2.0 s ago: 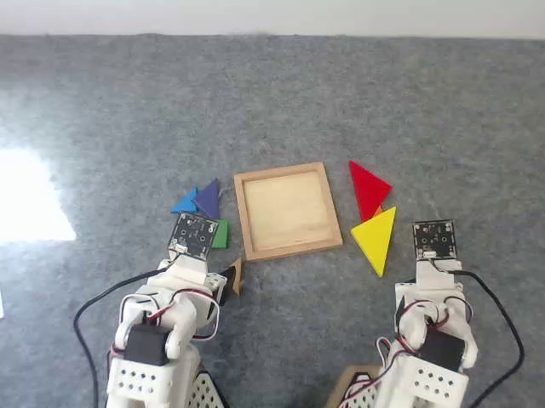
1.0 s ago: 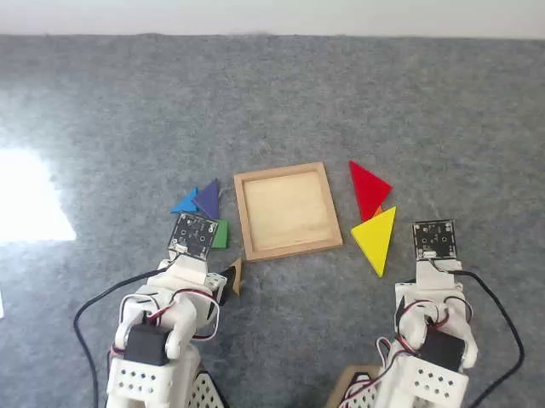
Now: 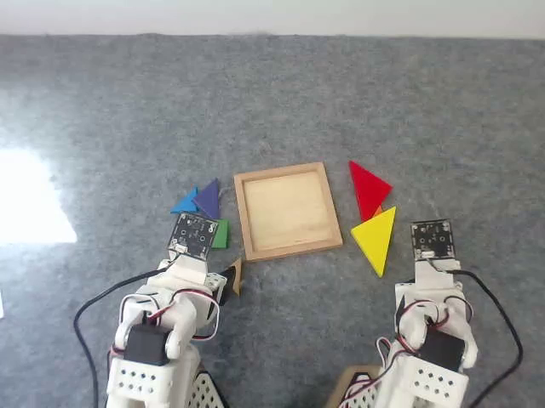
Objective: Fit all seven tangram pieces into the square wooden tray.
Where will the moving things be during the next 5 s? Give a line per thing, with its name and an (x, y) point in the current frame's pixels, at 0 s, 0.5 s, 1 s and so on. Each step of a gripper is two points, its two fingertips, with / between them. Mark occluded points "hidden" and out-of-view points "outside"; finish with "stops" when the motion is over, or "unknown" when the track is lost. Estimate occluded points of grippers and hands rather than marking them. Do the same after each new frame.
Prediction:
yellow large triangle: (376, 238) (376, 238) (376, 238) (378, 240) (389, 247) (393, 248) hidden hidden hidden hidden hidden
right gripper: (414, 298)/(421, 298) (404, 254)/(412, 253) (371, 217)/(381, 215) (358, 228)/(381, 224) (369, 232)/(393, 229) (376, 233)/(401, 232) (375, 238)/(400, 237) (370, 246)/(395, 244) (365, 251)/(391, 249) stops

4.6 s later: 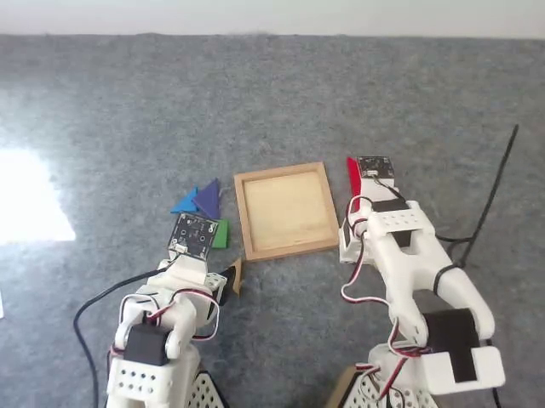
yellow large triangle: hidden hidden (384, 246) (383, 245) (381, 244) (381, 243) (389, 240) (394, 233) hidden hidden hidden
right gripper: (363, 252)/(390, 250) (364, 249)/(391, 250) (364, 245)/(392, 249) (366, 242)/(392, 246) (369, 240)/(390, 243) (370, 238)/(386, 242) (379, 236)/(388, 239) (372, 224)/(381, 225) (322, 205)/(329, 203) (304, 199)/(307, 194) (286, 192)/(285, 184)

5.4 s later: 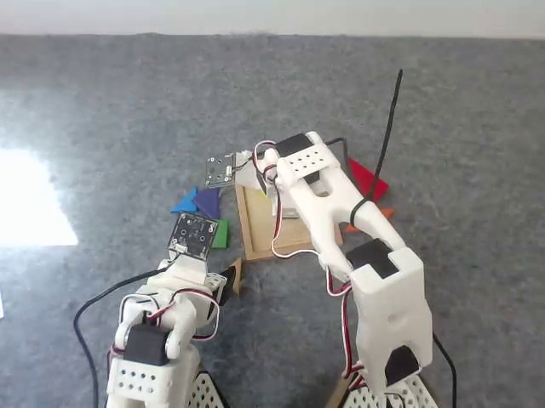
right gripper: (286, 194)/(284, 181) (322, 179)/(330, 168) (353, 181)/(370, 172) (357, 188)/(380, 179) (351, 193)/(375, 184) (349, 193)/(374, 185) (359, 195)/(382, 190) (358, 199)/(380, 195) (359, 199)/(379, 195) (361, 195)/(382, 191) (362, 184)/(386, 181)

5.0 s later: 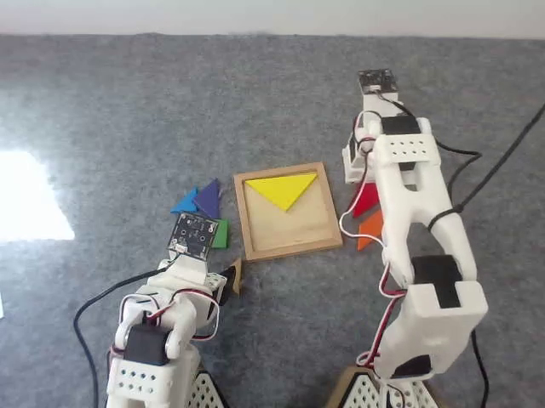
red large triangle: (370, 191) (369, 190) (367, 190) (364, 197) (364, 206) (359, 208) (356, 208) (356, 205) stops
right gripper: (363, 183)/(387, 180) (359, 193)/(383, 191) (359, 192)/(382, 191) (361, 191)/(384, 190) (352, 201)/(376, 200) (345, 204)/(370, 205) (343, 205)/(368, 207) (344, 203)/(369, 202) (344, 202)/(369, 195) (339, 204)/(363, 196) (340, 204)/(363, 197)

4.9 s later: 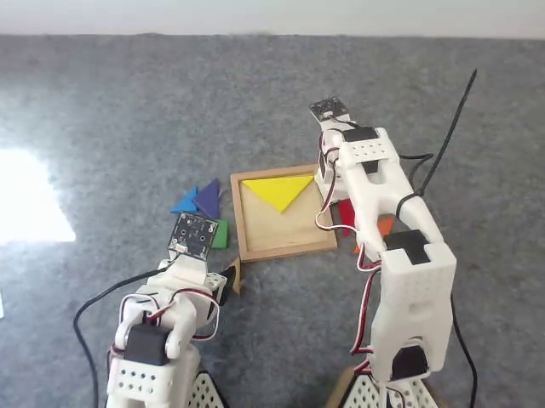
red large triangle: (352, 203) (352, 204) (353, 204) (353, 204) (355, 205) (358, 207) (359, 208) (363, 208) (347, 206) (303, 201) (259, 209)
right gripper: (340, 204)/(363, 196) (341, 205)/(363, 199) (342, 205)/(363, 201) (342, 205)/(363, 201) (346, 205)/(364, 202) (352, 206)/(367, 204) (353, 210)/(362, 208) (356, 208)/(365, 207) (341, 204)/(349, 203) (297, 198)/(304, 197) (252, 204)/(260, 204)

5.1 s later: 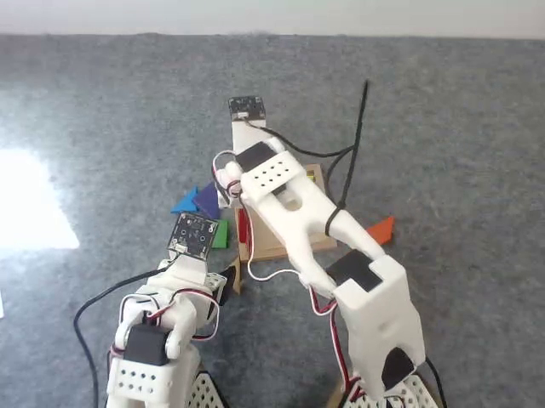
orange parallelogram: (376, 236) (376, 236) (376, 236) (376, 236) (376, 236) (376, 236) hidden (385, 231) (385, 229) (385, 227) (378, 210)
right gripper: (244, 207)/(251, 206) (248, 212)/(260, 211) (249, 207)/(267, 205) (276, 184)/(295, 183) (358, 183)/(382, 182) (361, 228)/(385, 229) (364, 239)/(388, 240) (377, 225)/(397, 229) (380, 226)/(395, 230) (383, 227)/(394, 230) (375, 212)/(383, 214)

